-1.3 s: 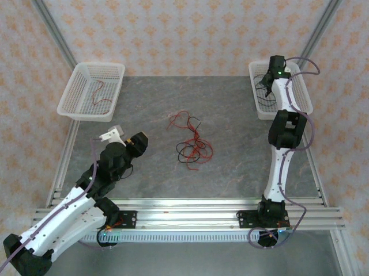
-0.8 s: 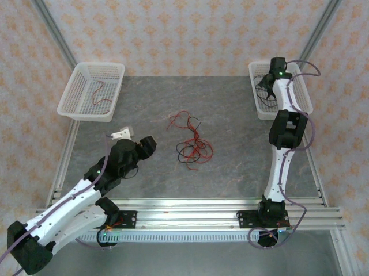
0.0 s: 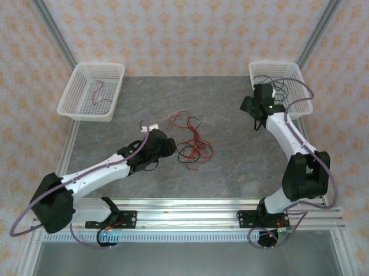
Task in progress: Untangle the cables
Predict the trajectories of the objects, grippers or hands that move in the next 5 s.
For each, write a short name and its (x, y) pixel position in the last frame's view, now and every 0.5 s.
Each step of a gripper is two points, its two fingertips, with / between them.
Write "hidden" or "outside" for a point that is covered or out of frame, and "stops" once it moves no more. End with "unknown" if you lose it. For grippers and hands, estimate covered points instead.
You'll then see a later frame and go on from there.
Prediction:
red cable: (189, 141) (189, 141) (189, 141) (189, 141) (189, 140) (189, 134) (190, 130) (188, 123) (184, 116) (174, 108) (151, 97)
red cable: (197, 151) (197, 151) (197, 151) (197, 151) (197, 151) (197, 151) (197, 151) (196, 151) (194, 151) (190, 152) (189, 152)
robot's left gripper: (161, 146)/(172, 143) (173, 132)/(182, 128) (173, 127)/(181, 122) (179, 116)/(181, 115) (180, 116)/(180, 116) (181, 101)/(181, 101) (185, 96)/(185, 96) (185, 87)/(185, 87) (181, 80)/(181, 80) (164, 65)/(164, 65) (145, 46)/(145, 46)
robot's right gripper: (248, 105)/(262, 111) (242, 120)/(256, 126) (243, 124)/(258, 130) (244, 126)/(259, 131) (242, 127)/(257, 133) (226, 134)/(238, 140) (206, 139)/(217, 144) (192, 141)/(204, 144) (195, 144)/(206, 146) stops

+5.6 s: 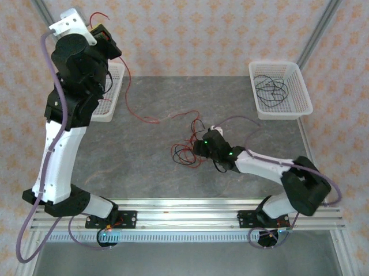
red cable: (124, 74) (99, 60) (89, 69) (86, 75) hidden (94, 93) stops
robot's left gripper: (98, 27)/(98, 27) (73, 13)/(73, 13) (51, 3)/(51, 3) (48, 17)/(48, 17) (67, 58)/(67, 58) (84, 83)/(84, 83) (80, 91)/(88, 87) (83, 91)/(93, 86) (91, 80)/(103, 74) (119, 103)/(131, 98) (131, 113)/(143, 110)
robot's right gripper: (197, 146)/(211, 147) (204, 140)/(218, 142) (205, 140)/(219, 142) (202, 141)/(217, 143) (198, 143)/(212, 145) (196, 144)/(211, 145) (197, 143)/(211, 145) (198, 142)/(212, 144) (197, 147)/(210, 148) (200, 148)/(206, 148) (202, 147)/(203, 148)

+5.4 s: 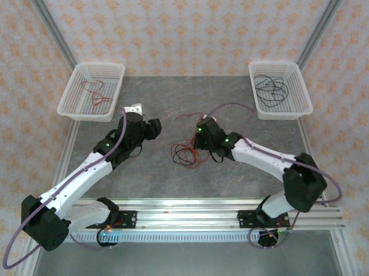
red cable: (192, 128) (184, 133) (189, 136) (187, 137) (177, 129) (168, 123) (174, 129) stops
red cable: (189, 153) (179, 157) (182, 158) (183, 160) (182, 160) (180, 160) (179, 156) stops
black cable: (199, 136) (191, 142) (188, 135) (187, 132) (206, 109) (229, 87) (268, 78) (272, 87) (270, 92) stops
black cable: (184, 156) (177, 159) stops
robot's left gripper: (145, 123)/(157, 121) (162, 138)/(173, 138) (172, 143)/(181, 145) (176, 149)/(184, 150) (176, 147)/(176, 147) (171, 147)/(171, 147) (170, 136)/(182, 136) (157, 123)/(170, 123) (149, 130)/(161, 129) (145, 134)/(157, 133) (149, 141)/(160, 140)
robot's right gripper: (199, 139)/(199, 139) (192, 138)/(192, 138) (191, 130)/(191, 130) (194, 124)/(194, 124) (207, 108)/(207, 108) (235, 82)/(236, 82) (264, 68)/(264, 68) (275, 75)/(275, 75) (271, 78)/(271, 78) (265, 86)/(271, 91) (266, 85)/(274, 91)

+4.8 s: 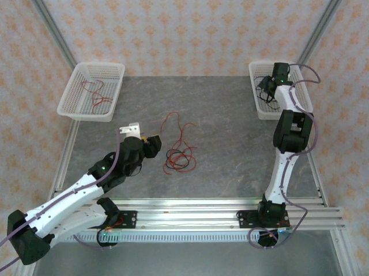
red cable: (176, 130) (176, 130) (176, 130) (176, 130) (176, 129) (177, 126) (178, 125) (175, 121) (170, 115) (162, 107) (128, 90)
robot's left gripper: (145, 138)/(157, 136) (157, 145)/(166, 145) (164, 145)/(173, 146) (171, 140)/(179, 141) (173, 142)/(176, 143) (175, 141)/(175, 141) (180, 129)/(180, 129) (183, 126)/(183, 126) (178, 113)/(178, 113) (153, 92)/(153, 92) (117, 78)/(117, 78)
robot's right gripper: (264, 85)/(272, 91) (262, 87)/(271, 93) (245, 114)/(254, 118) (244, 117)/(253, 121) (244, 120)/(254, 124) (236, 126)/(244, 130) (204, 133)/(212, 135) (189, 138)/(197, 140) (188, 137)/(195, 139) (189, 146)/(197, 148) (190, 148)/(198, 150)

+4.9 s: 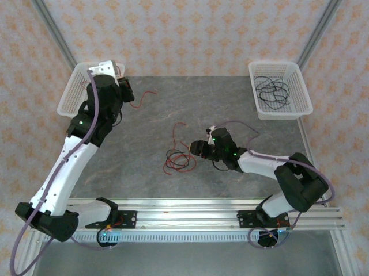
red cable: (133, 91) (100, 82) (80, 82) (82, 95) (88, 103) (89, 104) (90, 106) stops
robot's left gripper: (121, 79)/(121, 79) (94, 71)/(94, 71) (74, 70)/(74, 70) (84, 84)/(84, 84) (91, 97)/(91, 97) (90, 105)/(97, 97) (89, 89)/(98, 80) (95, 93)/(106, 85) (106, 110)/(117, 104) (111, 115)/(122, 109) (110, 116)/(121, 110)
robot's right gripper: (190, 148)/(198, 150) (192, 149)/(200, 152) (194, 151)/(201, 153) (195, 150)/(202, 152) (192, 152)/(200, 154) (191, 153)/(199, 155) (185, 155)/(194, 156) (183, 157)/(191, 157) (192, 161)/(200, 161) (194, 161)/(200, 161) (196, 161)/(197, 161)

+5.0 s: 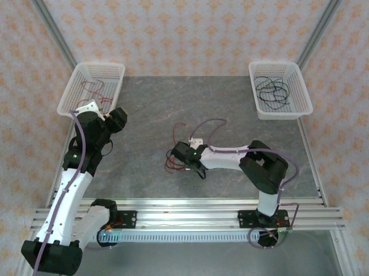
red cable: (179, 153) (178, 152) (179, 147) (180, 142) (180, 140) (179, 140) (180, 141) (181, 140) (182, 131) stops
black cable: (178, 159) (177, 159) (180, 156) (183, 152) (184, 150) (184, 150) (186, 154) (192, 159) (183, 146) (183, 150) (183, 154)
robot's left gripper: (110, 116)/(121, 110) (110, 118)/(121, 112) (123, 124)/(133, 119) (167, 143)/(176, 144) (179, 147)/(190, 154) (184, 146)/(189, 150) (187, 144)/(187, 144) (186, 135)/(186, 135) (184, 124)/(184, 124) (188, 126)/(188, 126) (188, 117)/(188, 117)
robot's right gripper: (196, 161)/(197, 161) (196, 160)/(196, 160) (193, 140)/(193, 140) (192, 136)/(192, 136) (194, 132)/(194, 132) (193, 132)/(193, 132) (190, 132)/(198, 132) (193, 139)/(206, 139) (189, 146)/(200, 147) (179, 144)/(190, 145) (179, 150)/(191, 150)

